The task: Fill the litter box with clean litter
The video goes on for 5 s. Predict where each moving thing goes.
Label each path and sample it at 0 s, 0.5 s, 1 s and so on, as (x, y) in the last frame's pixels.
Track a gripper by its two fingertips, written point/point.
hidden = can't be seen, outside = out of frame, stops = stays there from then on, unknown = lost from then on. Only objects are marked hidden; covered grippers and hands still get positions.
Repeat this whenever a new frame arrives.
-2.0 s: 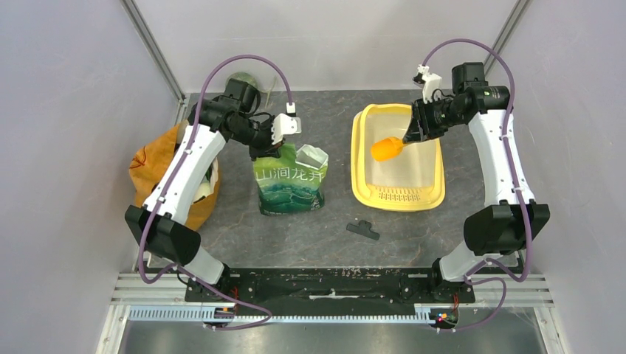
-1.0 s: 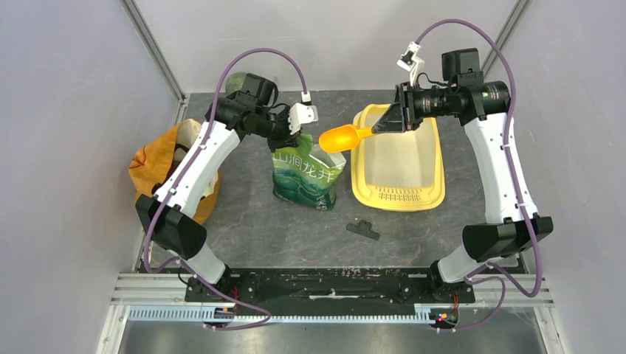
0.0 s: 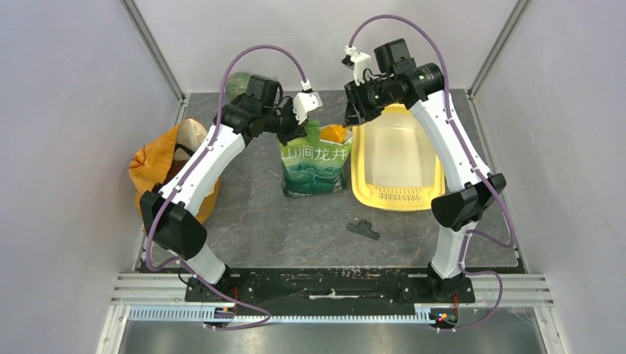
orange plastic scoop: (335, 134) (344, 134) (344, 137) (338, 142) (332, 147) (342, 144) (358, 140) (366, 138) (372, 137) (376, 135) (380, 134)
green litter bag: (315, 161) (322, 157) (319, 157) (317, 160) (315, 163) (323, 160) (330, 158) stops
robot's left gripper: (307, 134)/(307, 134) (314, 134)/(314, 134) (312, 135)/(312, 135) (318, 134)/(318, 134) (317, 136)/(317, 136) (323, 131)/(323, 131) (327, 130)/(327, 130) (327, 129)/(327, 129) (329, 128)/(329, 128) stops
robot's right gripper: (345, 123)/(350, 120) (355, 127)/(361, 125) (351, 129)/(357, 128) (339, 142)/(345, 141) (334, 145)/(338, 146) (348, 134)/(351, 137) (367, 131)/(369, 135) (374, 132)/(376, 136) (383, 130)/(384, 135) (389, 130)/(389, 135) (392, 127)/(392, 132)

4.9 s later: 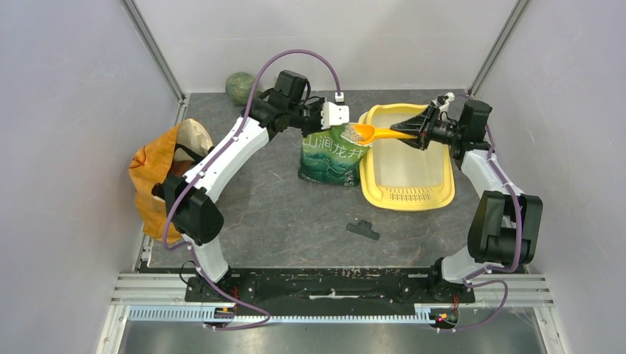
orange plastic scoop: (379, 134) (382, 132) (385, 132) (386, 137) (395, 135) (416, 129) (431, 138) (425, 142) (409, 132) (378, 123) (369, 131)
robot's right gripper: (392, 128)/(391, 133) (395, 126)/(394, 131) (403, 127)/(402, 132) (407, 133)/(406, 138) (414, 131)/(412, 136) (442, 123)/(441, 128) (451, 137)/(453, 142) (437, 137)/(444, 138) (426, 116)/(431, 117) (396, 112)/(401, 111) (385, 121)/(391, 118)

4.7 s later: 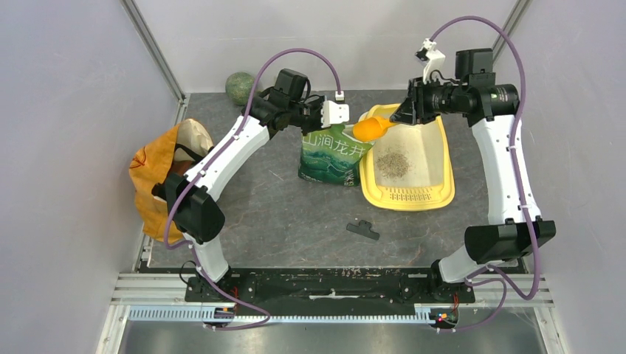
orange plastic scoop: (374, 128) (364, 134) (358, 141) (353, 145) (349, 147) (349, 144) (354, 139) (363, 136) (372, 135) (377, 136) (379, 137)
robot's right gripper: (392, 118)/(397, 116) (375, 125)/(381, 122) (363, 136)/(369, 134) (353, 143)/(359, 142) (352, 145)/(357, 146) (350, 138)/(353, 141) (358, 130)/(359, 135) (370, 129)/(371, 134) (382, 131)/(383, 135) (389, 131)/(390, 136) (394, 131)/(394, 136)

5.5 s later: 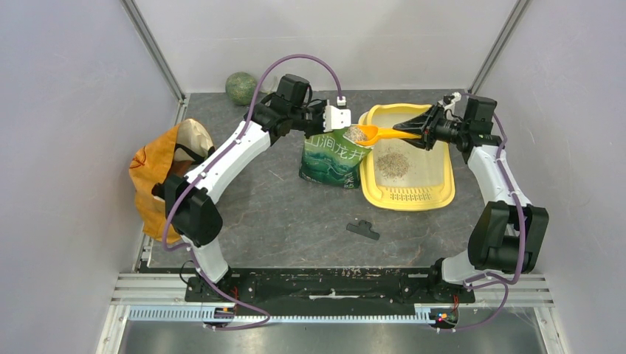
orange plastic scoop: (379, 134) (382, 132) (387, 127) (395, 128) (408, 132) (425, 135) (433, 142) (416, 137) (378, 118) (367, 131) (358, 140)
robot's right gripper: (395, 128)/(395, 133) (398, 124)/(399, 130) (407, 122)/(408, 127) (417, 124)/(416, 129) (429, 130)/(428, 135) (450, 129)/(450, 134) (439, 134)/(444, 137) (434, 121)/(441, 121) (401, 105)/(406, 106) (378, 122)/(384, 122) (358, 137)/(365, 136)

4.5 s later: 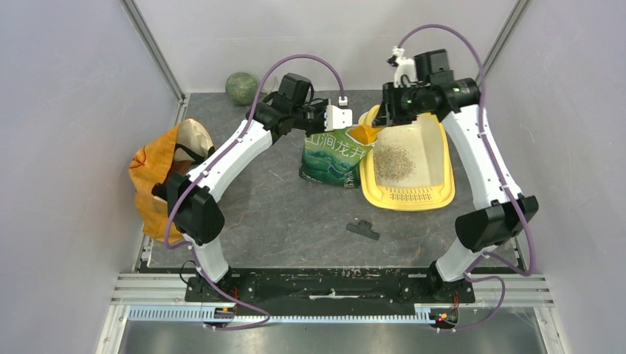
orange plastic scoop: (366, 132) (357, 141) (350, 149) (348, 147) (346, 144) (350, 139) (356, 136) (360, 135) (366, 135) (376, 135) (382, 138)
robot's right gripper: (375, 124)/(381, 123) (357, 138)/(363, 137) (350, 146)/(356, 145) (349, 145)/(353, 147) (344, 136)/(346, 140) (359, 128)/(361, 132) (364, 128)/(365, 133) (369, 129)/(370, 133) (373, 130)/(373, 135) (391, 131)/(391, 136) (399, 133)/(398, 139)

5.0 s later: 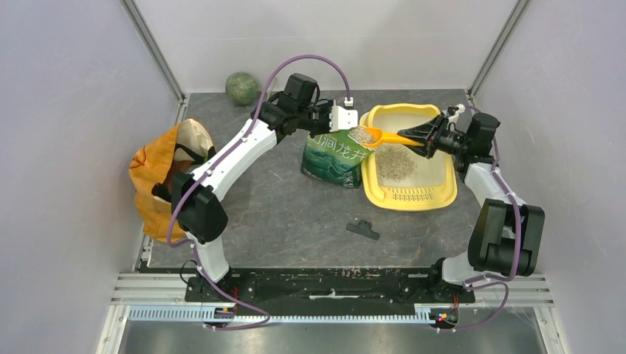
orange plastic scoop: (382, 138) (385, 135) (390, 130) (404, 132) (428, 125) (428, 137) (428, 139) (411, 132) (378, 129) (334, 182) (307, 207)
green litter bag: (336, 157) (337, 157) (337, 156) (338, 156) (338, 156) (338, 156) (338, 156) (327, 153) (310, 148) stops
robot's left gripper: (337, 125)/(337, 125) (338, 124)/(338, 124) (337, 122)/(337, 122) (336, 122)/(336, 122) (336, 122)/(336, 122) (337, 122)/(337, 122) (333, 123)/(333, 123) (318, 120)/(318, 120) (301, 123)/(301, 123) stops
robot's right gripper: (399, 133)/(399, 138) (402, 130)/(402, 136) (411, 126)/(411, 132) (427, 130)/(426, 136) (452, 125)/(451, 130) (442, 130)/(446, 134) (432, 137)/(439, 136) (424, 122)/(431, 121) (401, 118)/(405, 119) (348, 179)/(351, 178) (322, 194)/(325, 193)

